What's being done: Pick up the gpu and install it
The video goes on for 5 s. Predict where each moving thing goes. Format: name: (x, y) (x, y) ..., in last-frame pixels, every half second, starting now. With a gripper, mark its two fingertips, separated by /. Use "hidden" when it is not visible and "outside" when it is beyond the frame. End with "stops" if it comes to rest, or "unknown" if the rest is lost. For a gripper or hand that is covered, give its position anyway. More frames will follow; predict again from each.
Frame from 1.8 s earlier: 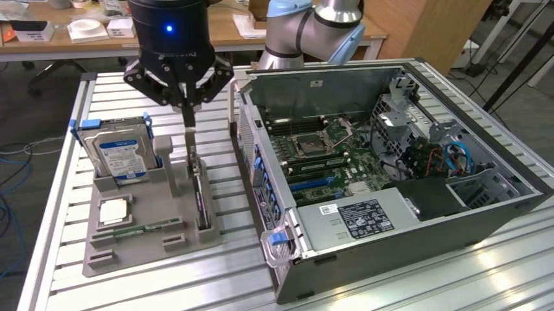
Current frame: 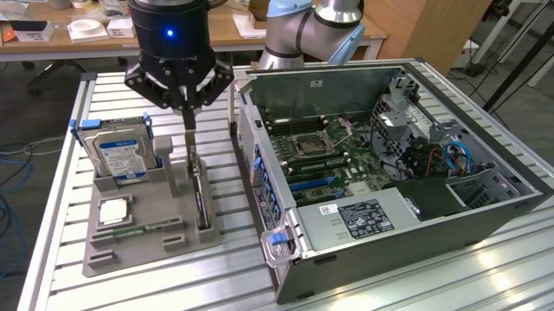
gripper: (191, 128)/(191, 128) (191, 129)/(191, 129) (191, 131)/(191, 131) (192, 132)/(191, 132) (192, 133)/(191, 133) (192, 133)/(191, 133) (192, 135)/(192, 135) (192, 137)/(192, 138) (193, 139)/(192, 140) stops

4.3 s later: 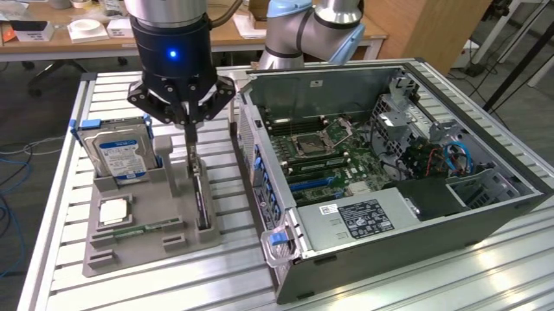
gripper: (193, 140)/(192, 140) (193, 142)/(193, 142) (193, 143)/(193, 144) (193, 145)/(193, 145) (193, 146)/(193, 146) (193, 147)/(193, 147) (193, 147)/(193, 147) (196, 147)/(191, 147) (203, 146)/(184, 147) (208, 145)/(178, 148) (208, 147)/(178, 150)

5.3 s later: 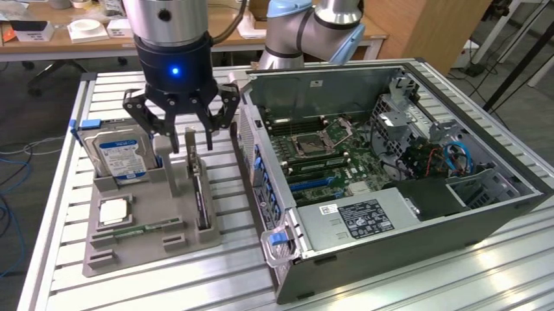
gripper: (208, 148)/(178, 151) (208, 150)/(179, 152) (209, 151)/(179, 154) (209, 153)/(179, 156) (209, 155)/(180, 158) (209, 157)/(180, 160) (209, 159)/(180, 162) (210, 160)/(181, 163) stops

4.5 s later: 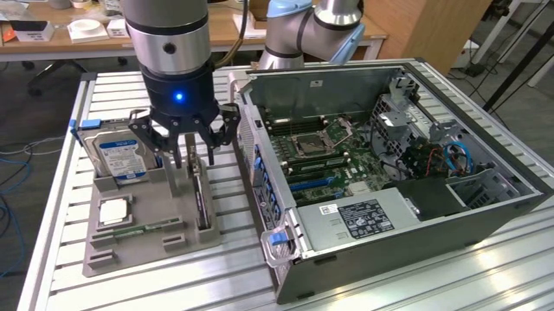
gripper: (210, 163)/(181, 166) (210, 163)/(181, 167) (210, 164)/(181, 167) (210, 165)/(181, 168) (210, 166)/(182, 169) (210, 167)/(182, 170) (210, 168)/(182, 171) (211, 170)/(182, 173) (211, 173)/(183, 176) (211, 175)/(183, 178) (210, 178)/(183, 181)

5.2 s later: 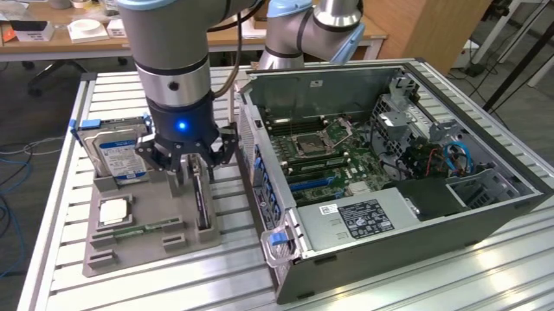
gripper: (210, 179)/(183, 182) (210, 182)/(183, 185) (210, 184)/(184, 187) (210, 186)/(184, 189) (211, 188)/(185, 191) (211, 190)/(185, 193) (211, 192)/(185, 195) (211, 192)/(186, 195) (208, 192)/(188, 195) stops

